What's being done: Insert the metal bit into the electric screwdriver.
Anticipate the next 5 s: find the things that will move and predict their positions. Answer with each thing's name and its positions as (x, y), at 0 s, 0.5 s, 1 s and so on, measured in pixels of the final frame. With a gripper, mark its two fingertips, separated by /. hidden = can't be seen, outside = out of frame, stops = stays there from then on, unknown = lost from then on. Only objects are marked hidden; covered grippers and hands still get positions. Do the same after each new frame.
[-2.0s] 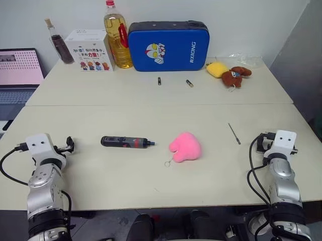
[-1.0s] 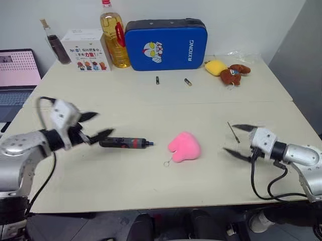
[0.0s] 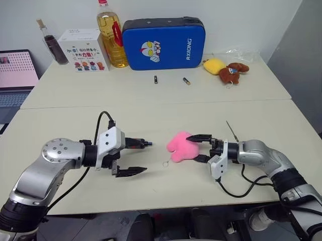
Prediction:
pink plush keychain: (184, 147) (199, 113) (214, 78) (224, 80) (224, 88) (223, 96) (223, 99) stops
left gripper: (144, 144)/(147, 168) (148, 128)/(153, 152) (151, 112)/(158, 136) (149, 107)/(155, 130) (136, 108)/(142, 132) (124, 109)/(129, 133) (123, 116)/(126, 137) (132, 134)/(136, 152) (139, 137)/(143, 154) (139, 138)/(142, 152) (137, 138)/(140, 151)
right gripper: (190, 157)/(186, 139) (200, 121)/(202, 106) (209, 84)/(219, 74) (217, 82)/(230, 72) (216, 83)/(229, 73) (216, 84)/(228, 74) (196, 122)/(205, 106) (178, 157)/(187, 136) (178, 160)/(186, 137) stops

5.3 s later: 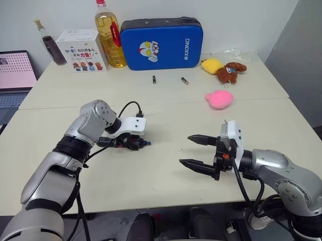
dark electric screwdriver: (123, 143) (144, 121) (164, 109) (160, 125) (158, 128) (175, 106) (175, 120) (174, 120) (173, 120) (172, 119) (171, 118)
thin metal bit: (234, 133) hidden hidden hidden (234, 133) (234, 133) (234, 133) (229, 132) (224, 131) (211, 102) (201, 68)
left gripper: (136, 139)/(138, 150) (151, 111)/(157, 119) (163, 92)/(173, 97) (159, 109)/(170, 113) (156, 111)/(167, 116) (174, 91)/(186, 97) (174, 104)/(185, 109) (173, 104)/(184, 109) (172, 104)/(183, 109) (171, 104)/(181, 109) (170, 103)/(181, 108)
right gripper: (179, 160)/(187, 138) (179, 136)/(191, 113) (182, 111)/(197, 90) (179, 120)/(194, 102) (197, 119)/(212, 104) (225, 124)/(241, 113) (227, 131)/(241, 123) (223, 129)/(232, 124) (219, 127)/(223, 124) (209, 99)/(211, 97) (202, 65)/(204, 62)

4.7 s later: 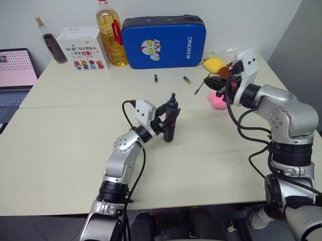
dark electric screwdriver: (171, 118) (171, 117) (170, 114) (180, 104) (181, 100) stops
thin metal bit: (203, 83) (199, 58) (196, 59) (190, 48) (189, 51) (192, 54) (193, 55) (191, 56) stops
left gripper: (170, 103)/(181, 108) (171, 102)/(181, 107) (170, 99)/(180, 104) (179, 90)/(190, 94) (180, 85)/(190, 88) stops
right gripper: (203, 81)/(205, 79) (201, 54)/(203, 51) (197, 55)/(198, 52) (190, 42)/(192, 40) (189, 43)/(191, 40) (191, 47)/(194, 44) (192, 47)/(195, 45) (191, 49)/(193, 47) stops

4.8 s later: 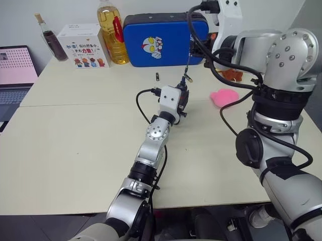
thin metal bit: (190, 54) (188, 57) (188, 57) (189, 56) (189, 56) (189, 57) (189, 60) (186, 61) (188, 63) stops
right gripper: (190, 47)/(192, 45) (189, 49)/(191, 46) (188, 49)/(191, 47) (189, 49)/(191, 46) (189, 49)/(191, 47) (189, 50)/(191, 48) (188, 53)/(190, 51) (183, 57)/(186, 55) (183, 63)/(186, 61) (182, 70)/(186, 67) (181, 71)/(184, 68)

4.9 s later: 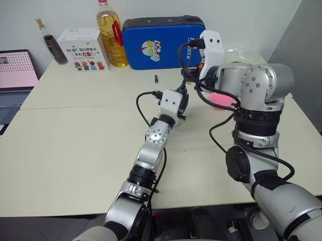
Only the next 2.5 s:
dark electric screwdriver: (180, 103) (180, 103) (181, 103) (166, 108) (141, 116) (117, 124)
thin metal bit: (188, 65) (190, 65) (191, 66) (182, 77) (168, 95) (153, 113)
left gripper: (178, 90)/(189, 94) (179, 90)/(190, 94) (180, 90)/(191, 94) (168, 96)/(177, 102) (148, 106)/(154, 114) (127, 116)/(131, 127)
right gripper: (181, 73)/(184, 71) (181, 62)/(184, 59) (182, 50)/(184, 48) (180, 68)/(184, 60) (180, 106)/(187, 90) (180, 145)/(189, 119)

